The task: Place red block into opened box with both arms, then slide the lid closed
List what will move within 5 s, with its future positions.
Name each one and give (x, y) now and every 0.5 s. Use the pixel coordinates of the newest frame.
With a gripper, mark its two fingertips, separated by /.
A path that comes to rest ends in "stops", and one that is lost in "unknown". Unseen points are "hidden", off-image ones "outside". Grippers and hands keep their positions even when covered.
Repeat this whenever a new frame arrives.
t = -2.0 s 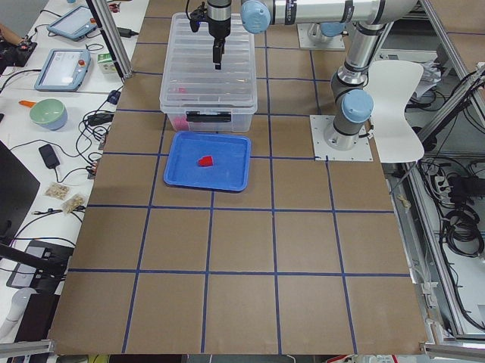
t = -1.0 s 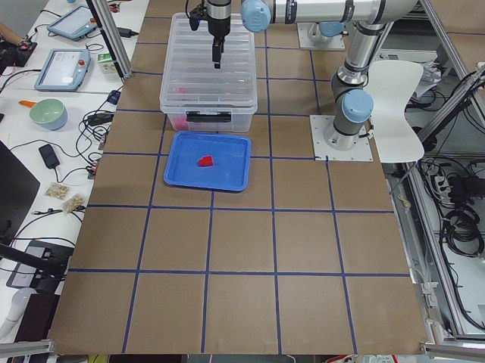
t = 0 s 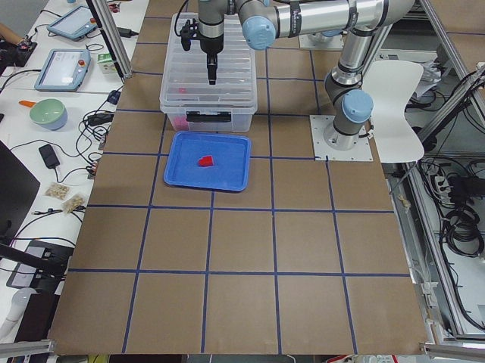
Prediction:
red block: (205, 161) (205, 161) (205, 161) (205, 161) (205, 161) (205, 161) (205, 161) (205, 161) (205, 161) (205, 158) (204, 148)
clear ribbed plastic lid: (210, 59) (209, 57) (209, 56) (208, 52) (208, 45) (208, 39) (208, 38) (209, 37) (209, 35) (210, 32) (211, 29)
robot's left gripper: (213, 83)/(213, 66) (212, 110)/(211, 92) (204, 146)/(204, 126) (197, 162)/(197, 143) (202, 169)/(202, 150) (206, 173)/(206, 155) (206, 173)/(204, 156) (204, 168)/(203, 152) (204, 167)/(203, 157) (204, 165)/(203, 159) (201, 154)/(201, 147)
robot's right gripper: (218, 16)/(221, 7) (217, 21)/(220, 12) (215, 20)/(218, 11) (213, 13)/(216, 4) (213, 8)/outside (215, 5)/outside (220, 4)/outside (221, 3)/outside (222, 1)/outside stops

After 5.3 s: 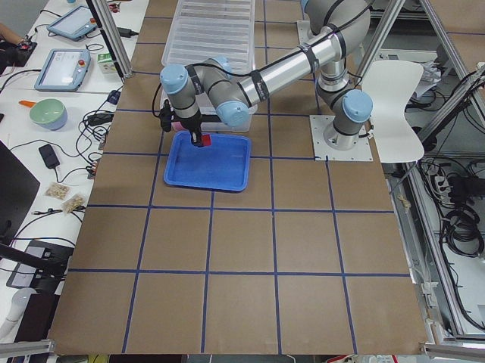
red block: (204, 141) (204, 122) (205, 103) (205, 89) hidden hidden hidden hidden hidden hidden hidden
robot's left gripper: (201, 147)/(200, 140) (199, 125)/(198, 118) (199, 104)/(198, 98) (204, 95)/(204, 89) (213, 105)/(212, 99) (217, 111)/(217, 105) (213, 108)/(211, 95) (205, 88)/(204, 72) (210, 70)/(211, 54) (212, 66)/(213, 51) (213, 65)/(214, 50)

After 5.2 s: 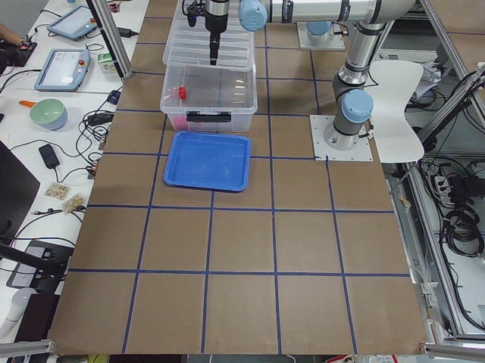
clear ribbed plastic lid: (212, 26) (212, 27) (212, 28) (212, 29) (212, 31) (212, 32) (212, 33) (212, 35) (213, 37) (212, 43) (211, 49)
robot's right gripper: outside outside outside outside outside (212, 0)/outside (212, 4)/outside (211, 2)/outside (211, 0)/outside (212, 4)/outside (212, 9)/(210, 1)

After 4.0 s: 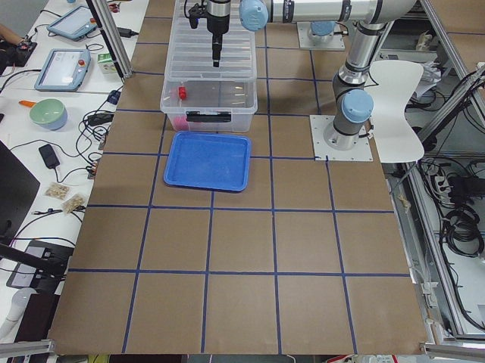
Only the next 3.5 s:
clear ribbed plastic lid: (213, 36) (212, 43) (211, 49) (211, 53) stops
robot's right gripper: (211, 0)/outside (212, 4)/outside (212, 9)/(210, 0) (212, 11)/(210, 3) (212, 6)/outside outside outside outside

